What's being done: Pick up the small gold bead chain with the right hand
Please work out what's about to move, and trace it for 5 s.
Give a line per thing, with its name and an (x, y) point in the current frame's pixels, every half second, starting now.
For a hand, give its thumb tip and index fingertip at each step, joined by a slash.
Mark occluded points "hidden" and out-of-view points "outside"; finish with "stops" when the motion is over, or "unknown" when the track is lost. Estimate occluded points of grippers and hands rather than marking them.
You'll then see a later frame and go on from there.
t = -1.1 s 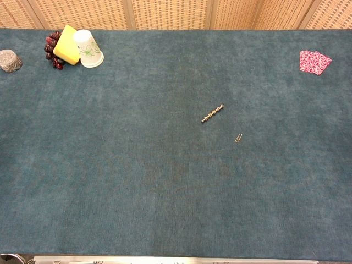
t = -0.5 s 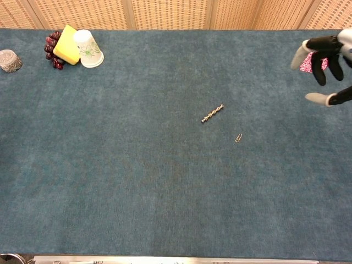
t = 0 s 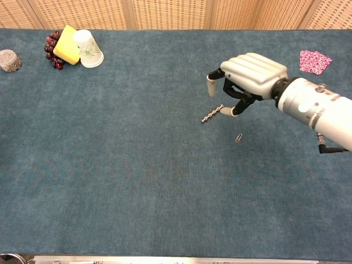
small gold bead chain: (212, 113) (212, 113) (212, 113) (212, 113) (212, 113) (211, 114) (212, 114) (214, 110) (219, 105) (230, 107) (250, 127)
right robot hand: (221, 111)/(212, 96) (211, 115)/(204, 105) (209, 121)/(204, 113) (210, 122)/(205, 115) (207, 122)/(204, 116) (206, 122)/(203, 117) (207, 121)/(205, 116) (211, 115)/(210, 109) (219, 107)/(218, 101) (233, 110)/(232, 103) (254, 128)/(253, 122)

